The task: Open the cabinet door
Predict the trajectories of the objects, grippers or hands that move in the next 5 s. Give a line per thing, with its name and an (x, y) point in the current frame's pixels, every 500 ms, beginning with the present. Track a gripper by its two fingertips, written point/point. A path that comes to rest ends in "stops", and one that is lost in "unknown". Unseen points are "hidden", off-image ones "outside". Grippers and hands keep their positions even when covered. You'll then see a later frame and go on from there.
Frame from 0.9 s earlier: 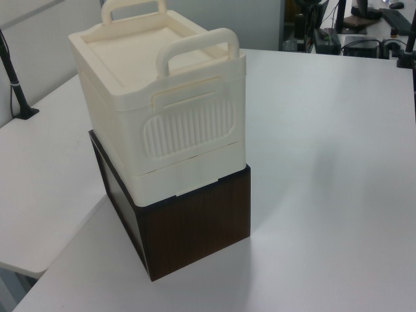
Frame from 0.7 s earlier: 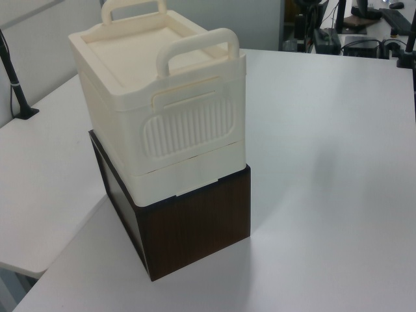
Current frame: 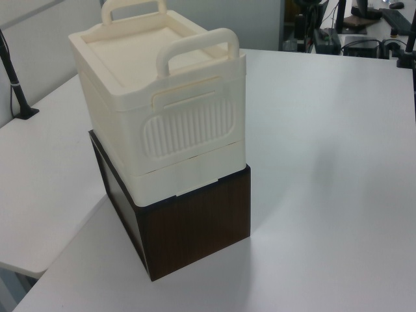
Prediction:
gripper: (312, 37)/(304, 51) (306, 40)/(299, 54) (282, 55)/(282, 69) (261, 68)/(272, 82) (241, 89)/(259, 106) (234, 101)/(249, 116) (237, 105)/(248, 116) (233, 94)/(243, 105) (233, 95)/(241, 102) (237, 99)/(240, 102) (253, 93)/(256, 95)

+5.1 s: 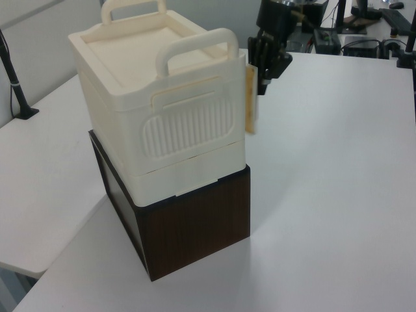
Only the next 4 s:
cream plastic cabinet door: (222, 84) (234, 75) (234, 75) (235, 73) (236, 70) (232, 60) (225, 55) (224, 55) (221, 53)
gripper: (256, 91)/(259, 94) (277, 53)/(287, 62) (284, 16)/(295, 25) (282, 28)/(300, 38) (270, 59)/(287, 69) (266, 55)/(276, 65) (270, 49)/(279, 61) (278, 53)/(284, 65) (294, 48)/(292, 61)

